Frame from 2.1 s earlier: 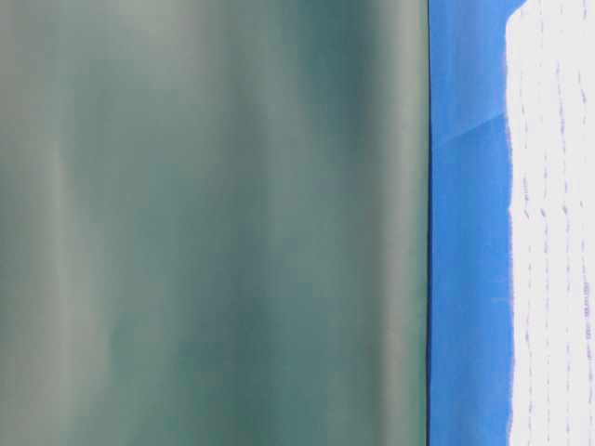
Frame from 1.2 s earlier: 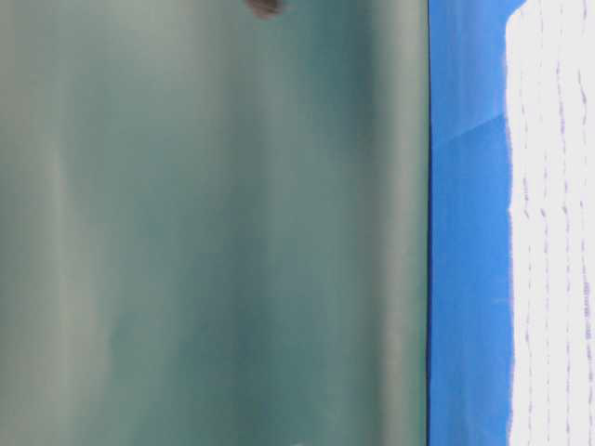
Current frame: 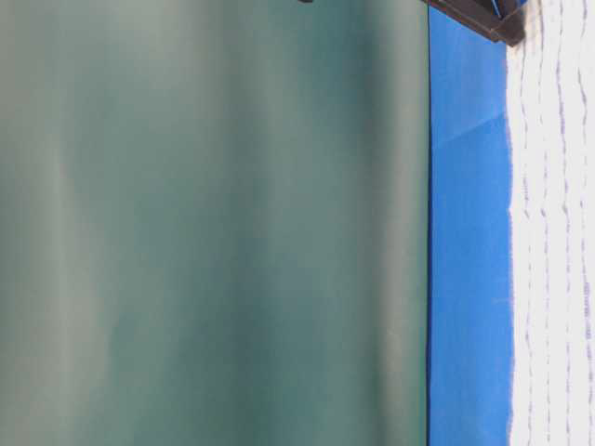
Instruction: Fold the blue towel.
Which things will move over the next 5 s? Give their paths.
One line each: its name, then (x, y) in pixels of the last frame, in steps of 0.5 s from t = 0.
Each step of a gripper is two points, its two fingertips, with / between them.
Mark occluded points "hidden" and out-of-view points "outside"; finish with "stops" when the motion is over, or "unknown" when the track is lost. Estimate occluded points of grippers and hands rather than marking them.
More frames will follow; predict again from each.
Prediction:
white towel with blue stripes: (563, 228) (561, 228) (558, 230) (549, 230) (541, 230) (564, 236) (587, 155) (592, 19) hidden hidden hidden
right gripper: (518, 42)/(497, 39) (502, 40)/(496, 42) (482, 43)/(476, 46) (469, 36)/(462, 40) (461, 10)/(453, 13) outside outside outside outside outside outside

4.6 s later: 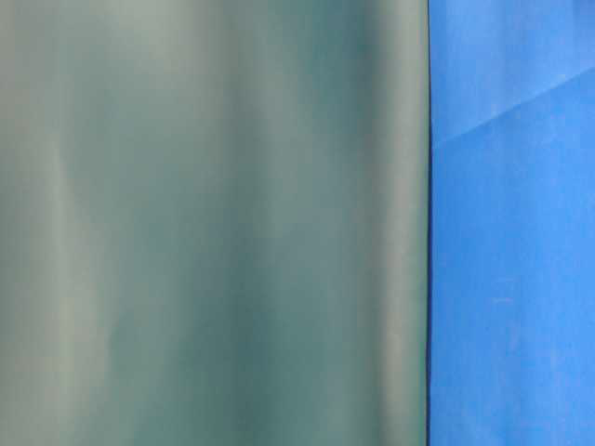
white towel with blue stripes: hidden (592, 214) (564, 222) (536, 228) (514, 236) (489, 171) (476, 54) (507, 46) (532, 107) (553, 180) (553, 201)
left gripper: outside outside outside outside (403, 325)/(391, 319) (411, 174)/(399, 168) (400, 26)/(387, 25) (460, 0)/(446, 0) (521, 80)/(507, 78) (575, 184)/(562, 179) (581, 197)/(567, 191)
right gripper: outside outside outside outside (373, 78)/(367, 82) (345, 110)/(340, 114) (329, 89)/(324, 92) (339, 123)/(334, 127) (367, 169)/(362, 173) (400, 212)/(394, 216) (432, 212)/(423, 217)

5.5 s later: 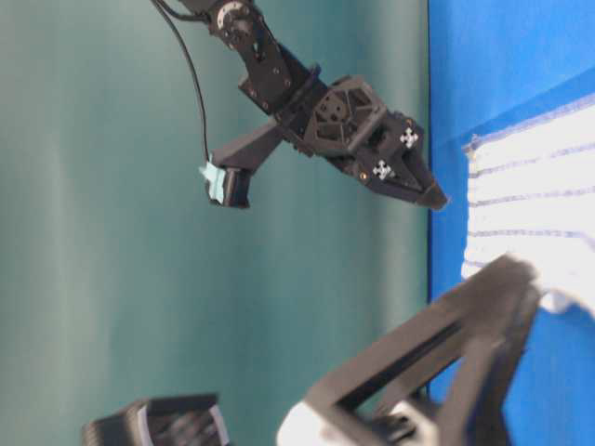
white towel with blue stripes: (549, 214) (549, 214) (549, 214) (549, 214) (549, 214) (549, 214) (547, 213) (543, 212) (538, 212) (526, 210) (531, 206)
left gripper: (532, 274)/(513, 259) (422, 359)/(395, 353) (377, 392)/(356, 388) (373, 379)/(359, 374) (408, 324)/(398, 320) (464, 267)/(455, 263) (485, 260)/(478, 256) (477, 264)/(472, 260) (464, 263)/(459, 259) (446, 262)/(439, 258) (479, 274)/(470, 268)
right gripper: (444, 201)/(436, 207) (423, 141)/(405, 144) (414, 72)/(390, 77) (413, 62)/(390, 67) (435, 107)/(418, 110) (472, 151)/(464, 156) (486, 154)/(480, 159) (480, 152)/(475, 156) (468, 152)/(463, 156) (450, 146)/(443, 150) (486, 117)/(478, 122)

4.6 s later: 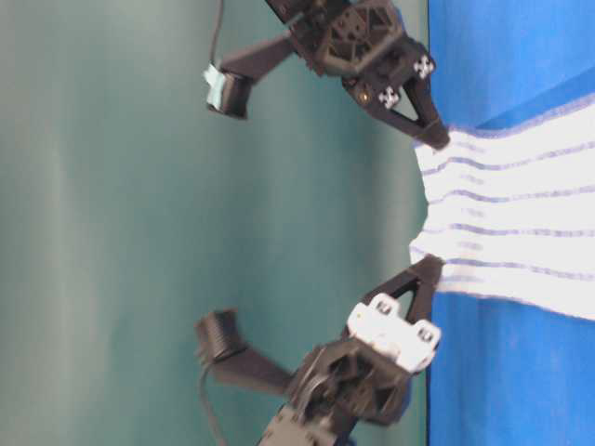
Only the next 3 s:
white towel with blue stripes: (522, 210) (533, 205) (557, 192) (575, 189) (578, 200) (578, 206) (578, 206)
left gripper: (440, 261)/(433, 256) (491, 277)/(481, 271) (559, 276)/(548, 271) (593, 276)/(587, 270) (593, 299)/(578, 288) (479, 340)/(457, 318) outside
right gripper: (446, 143)/(440, 147) (498, 109)/(490, 114) (539, 85)/(529, 92) (573, 80)/(561, 89) (591, 67)/(571, 94) (511, 52)/(479, 96) outside

